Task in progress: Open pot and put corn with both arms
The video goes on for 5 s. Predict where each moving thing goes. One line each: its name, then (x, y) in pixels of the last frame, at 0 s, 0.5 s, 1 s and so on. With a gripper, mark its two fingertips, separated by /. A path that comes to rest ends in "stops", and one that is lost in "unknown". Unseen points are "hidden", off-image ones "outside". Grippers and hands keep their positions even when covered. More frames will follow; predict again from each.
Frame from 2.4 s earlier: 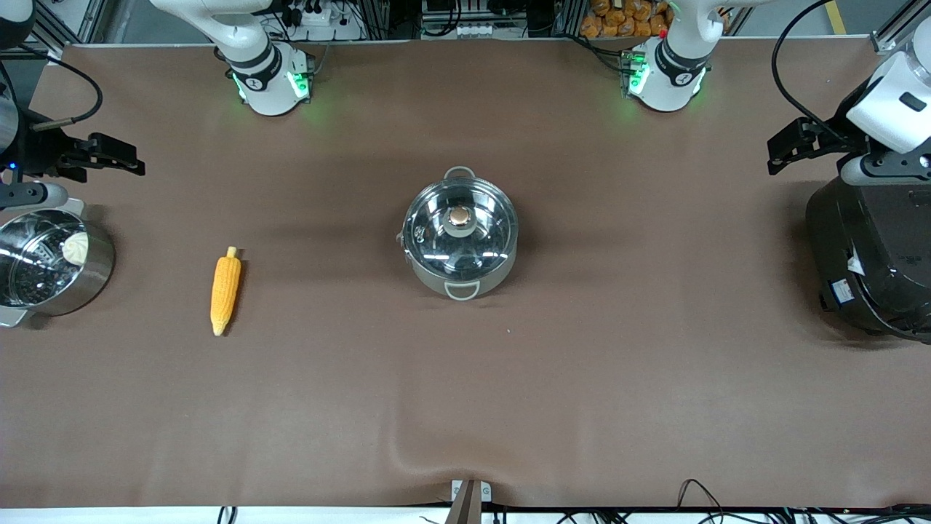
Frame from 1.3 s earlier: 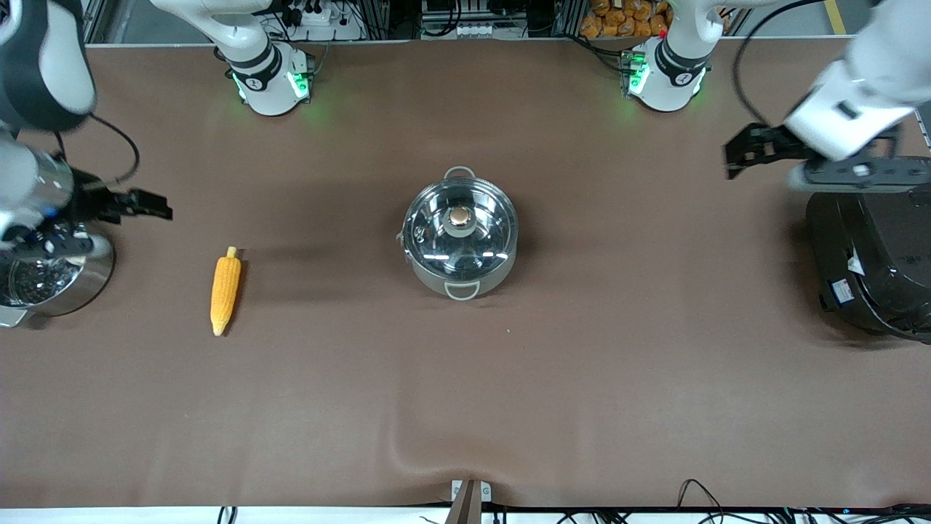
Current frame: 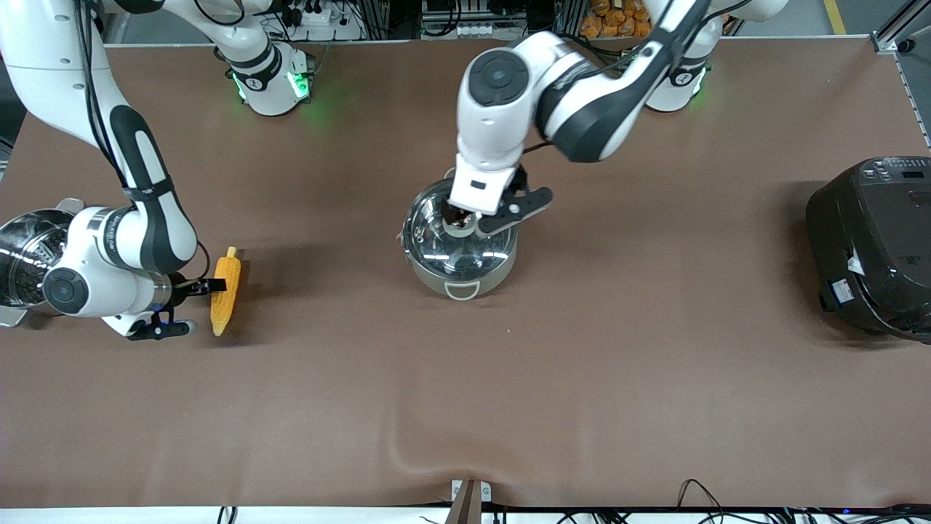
yellow corn cob: (225, 291) (223, 292) (220, 292) (224, 292) (267, 280) (296, 272) (361, 260) (425, 247) (452, 238) stops
glass pot lid with knob: (460, 227) (460, 227) (460, 227) (460, 227) (460, 227) (472, 228) (532, 230) (592, 232) (626, 238) (641, 245) (649, 253)
robot's left gripper: (459, 223)/(501, 202) (444, 229)/(483, 209) (439, 227)/(473, 210) (445, 229)/(474, 215) (450, 229)/(470, 219) (453, 227)/(473, 215) (497, 219)/(518, 204) (580, 235)/(599, 219) (629, 243)/(647, 230) (644, 248)/(661, 236) (649, 258)/(665, 246)
robot's right gripper: (183, 290)/(221, 286) (195, 287)/(231, 284) (211, 287)/(228, 285) (212, 289)/(227, 285) (260, 275)/(276, 269) (277, 271)/(293, 264) (305, 259)/(320, 253) (403, 225)/(418, 218) (440, 232)/(454, 223) (446, 238)/(459, 229) (441, 242)/(466, 223)

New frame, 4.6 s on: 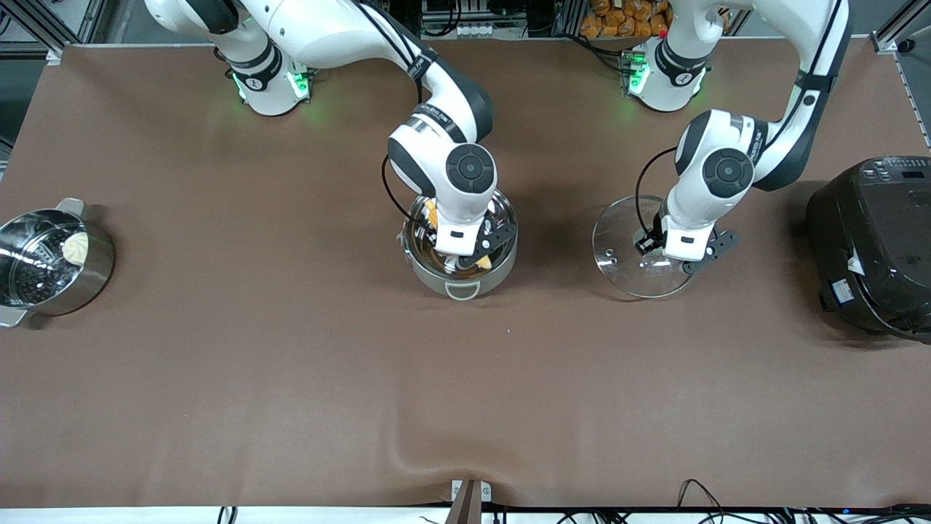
robot's left gripper: (645, 251)/(661, 239) (651, 260)/(667, 248) (651, 262)/(666, 250) (656, 275)/(683, 254) (677, 271)/(716, 250) (734, 249)/(787, 235) (778, 209)/(839, 199) (784, 203)/(846, 194) (783, 198)/(847, 193) (781, 201)/(846, 198) (780, 202)/(844, 200)
robot's right gripper: (446, 238)/(459, 229) (437, 243)/(468, 220) (385, 251)/(425, 229) (204, 276)/(257, 256) (92, 222)/(151, 210) (66, 201)/(119, 192) (50, 174)/(110, 168) (54, 170)/(113, 165) stops

